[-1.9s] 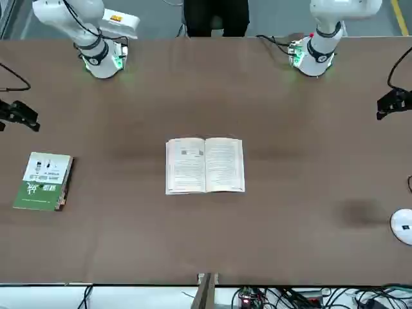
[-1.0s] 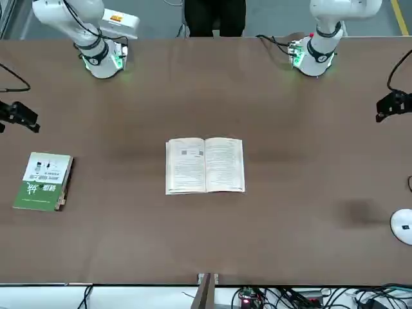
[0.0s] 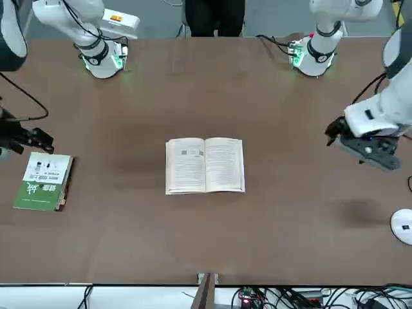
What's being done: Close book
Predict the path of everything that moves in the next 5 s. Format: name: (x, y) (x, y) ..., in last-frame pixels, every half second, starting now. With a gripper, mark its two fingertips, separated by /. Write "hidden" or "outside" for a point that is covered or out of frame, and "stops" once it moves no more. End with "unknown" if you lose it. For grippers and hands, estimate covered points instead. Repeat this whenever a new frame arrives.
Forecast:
left gripper: (51, 153)/(53, 149) (56, 161)/(58, 157) (72, 165)/(73, 161) (95, 166)/(96, 163) (118, 167)/(119, 163) (139, 168)/(139, 164) (149, 169)/(149, 165) (160, 169)/(160, 166) (166, 169)/(166, 166) (167, 173)/(167, 169) (173, 171)/(173, 167)
right gripper: (328, 145)/(326, 141) (294, 150)/(293, 146) (268, 154)/(267, 150) (250, 159)/(250, 155) (236, 165)/(236, 161) (225, 170)/(225, 166) (223, 171)/(223, 167) stops

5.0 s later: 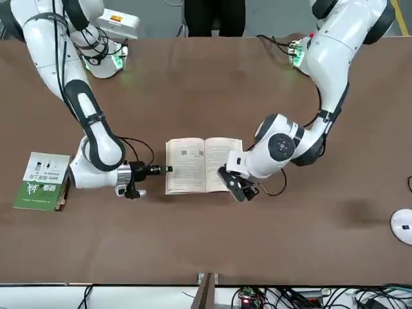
right gripper: (221, 173)/(221, 169) (220, 174)/(220, 170) (218, 174)/(218, 171) (216, 173)/(216, 169) (215, 173)/(215, 169) (214, 173)/(214, 169) (213, 173)/(213, 169) (212, 174)/(212, 170) (213, 175)/(213, 171) (215, 178)/(215, 174) (216, 180)/(217, 177)

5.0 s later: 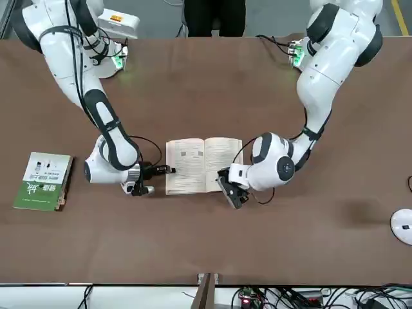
right gripper: (216, 180)/(217, 177) (215, 180)/(216, 177) (212, 179)/(214, 177) (211, 177)/(212, 175) (212, 176)/(213, 174) (213, 174)/(214, 173) (214, 174)/(214, 172) (213, 173)/(214, 171) (212, 172)/(213, 170) (212, 170)/(213, 168) (211, 168)/(212, 166)

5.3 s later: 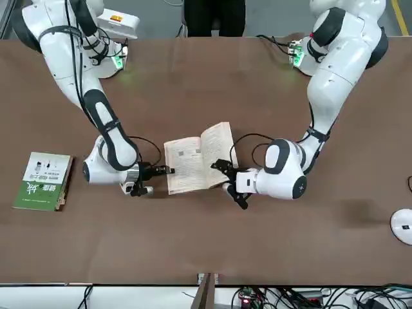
white paperback book with blue title: (202, 160) (199, 160) (195, 160) (190, 161) (187, 164) stops
left gripper: (174, 173)/(174, 169) (174, 173)/(174, 169) (174, 173)/(174, 170) (174, 173)/(174, 170) (173, 173)/(173, 170) (170, 173)/(170, 170) (165, 173)/(165, 170) (156, 175)/(156, 172) (146, 178)/(146, 174) (133, 182)/(133, 178) (118, 185)/(117, 181)
right gripper: (210, 167)/(212, 165) (211, 167)/(212, 165) (209, 166)/(210, 163) (207, 164)/(209, 162) (207, 164)/(208, 162) (207, 165)/(208, 162) (210, 167)/(212, 165) (214, 163)/(215, 160) (219, 158)/(220, 154) (233, 157)/(233, 153) (257, 158)/(255, 153)

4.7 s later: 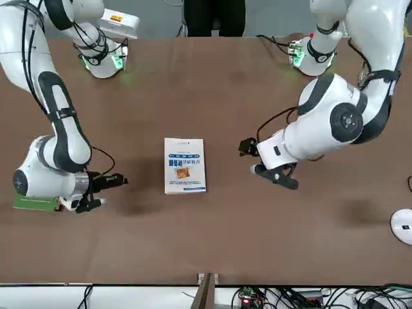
left gripper: (127, 183)/(127, 180) (112, 186)/(111, 182) (90, 190)/(91, 186) (63, 193)/(64, 188) (47, 187)/(48, 182) (48, 174)/(50, 170) (48, 159)/(50, 154) (45, 141)/(47, 137) (40, 131)/(42, 127) (37, 129)/(39, 124) (37, 128)/(39, 124)
right gripper: (240, 156)/(239, 151) (267, 160)/(265, 154) (291, 159)/(288, 153) (312, 158)/(309, 152) (339, 152)/(337, 146) (360, 140)/(357, 134) (363, 128)/(361, 122) (366, 113)/(365, 108) (368, 98)/(366, 92) (372, 89)/(371, 84) (378, 90)/(376, 85)

